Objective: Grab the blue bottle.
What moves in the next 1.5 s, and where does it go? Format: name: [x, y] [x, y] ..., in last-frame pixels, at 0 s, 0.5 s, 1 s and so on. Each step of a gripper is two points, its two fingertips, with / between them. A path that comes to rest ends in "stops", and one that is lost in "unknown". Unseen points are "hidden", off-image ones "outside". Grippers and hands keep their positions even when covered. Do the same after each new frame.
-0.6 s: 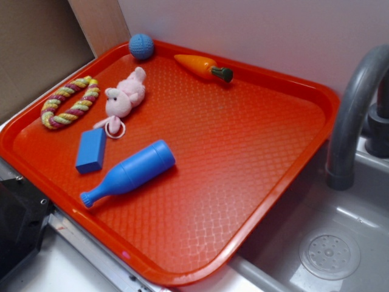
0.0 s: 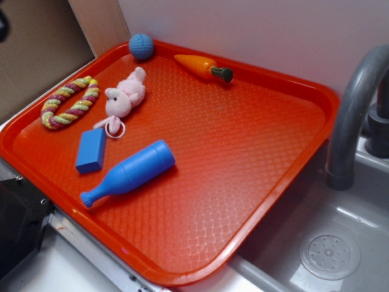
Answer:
robot's right gripper: outside [74, 49]/[93, 72] [124, 117]/[139, 147] [136, 147]/[153, 180]

